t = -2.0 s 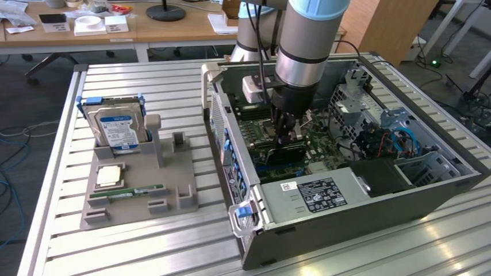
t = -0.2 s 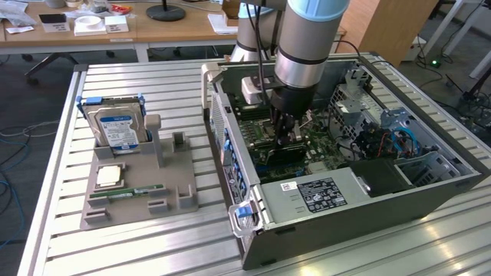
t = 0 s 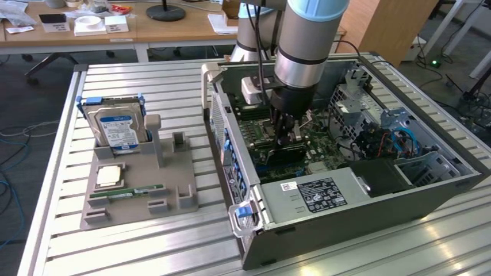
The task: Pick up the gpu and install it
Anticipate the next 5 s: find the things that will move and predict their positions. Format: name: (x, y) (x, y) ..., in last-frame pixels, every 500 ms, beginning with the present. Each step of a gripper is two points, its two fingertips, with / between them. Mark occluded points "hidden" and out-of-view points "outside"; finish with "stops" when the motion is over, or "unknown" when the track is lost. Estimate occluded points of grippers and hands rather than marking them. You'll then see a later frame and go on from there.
black gripper: (278, 150)/(276, 146) (278, 150)/(276, 146) (278, 150)/(276, 146) (278, 150)/(276, 146) (278, 148)/(276, 145) (278, 146)/(277, 142) (280, 141)/(278, 138) (282, 137)/(280, 134) (283, 132)/(282, 129) (286, 125)/(284, 122) (288, 121)/(286, 117)

